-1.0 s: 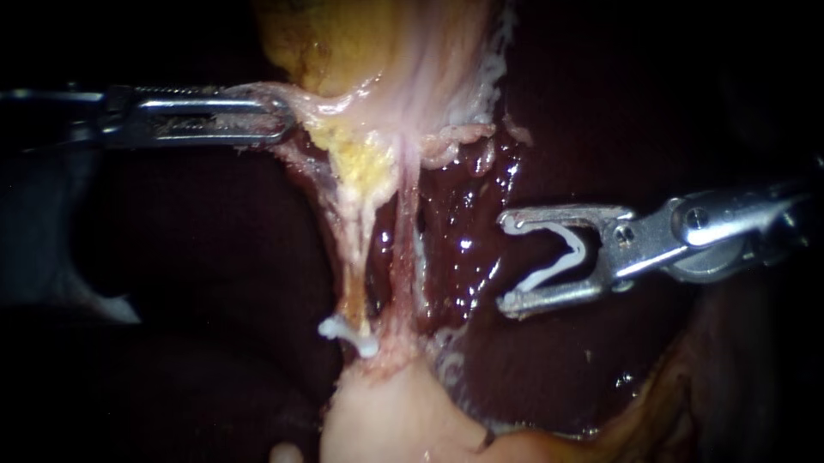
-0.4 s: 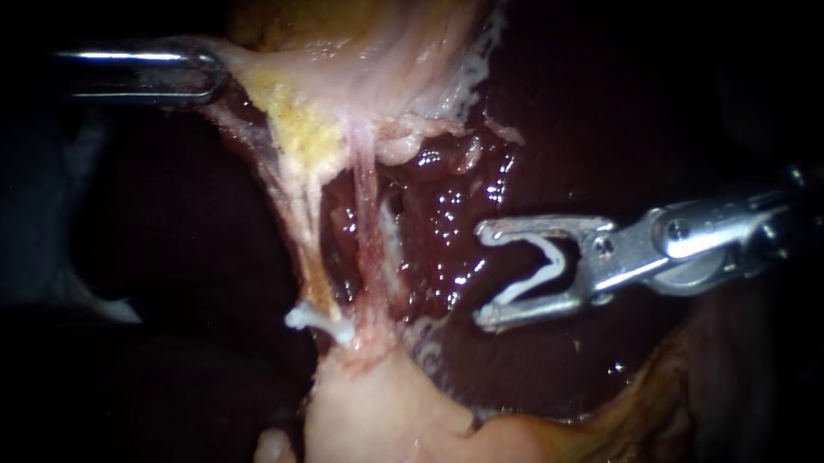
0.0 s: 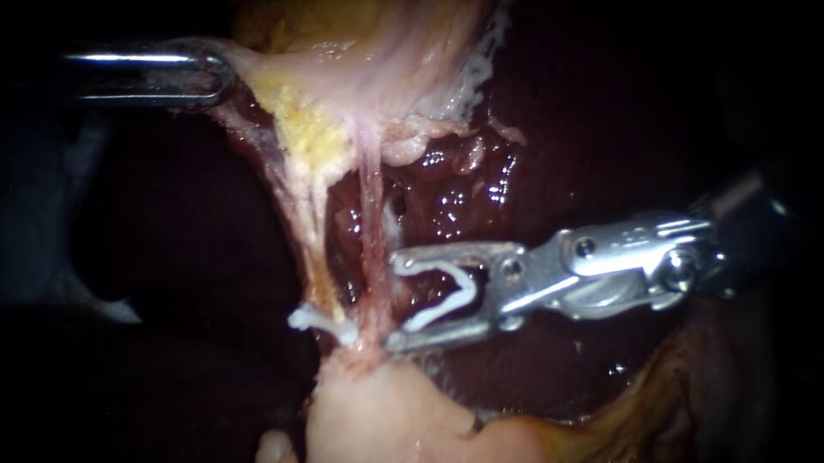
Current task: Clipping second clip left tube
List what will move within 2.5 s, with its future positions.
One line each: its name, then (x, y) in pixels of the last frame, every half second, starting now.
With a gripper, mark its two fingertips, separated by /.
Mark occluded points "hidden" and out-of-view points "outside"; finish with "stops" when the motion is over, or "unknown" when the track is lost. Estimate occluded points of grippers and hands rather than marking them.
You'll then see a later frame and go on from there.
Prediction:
white surgical clip: (436, 293) (380, 291) (327, 310) (296, 340) (293, 362) (290, 341)
pale yellowish tissue tube: (314, 258) (313, 258) (315, 260) (297, 274) (295, 286) (299, 274)
thin pink tissue tube: (373, 237) (372, 237) (373, 238) (365, 245) (365, 255) (369, 244)
right gripper: (393, 260)/(386, 345) (339, 262)/(331, 336) (281, 283)/(283, 358) (244, 316)/(244, 388) (241, 344)/(243, 401) (239, 337)/(242, 358)

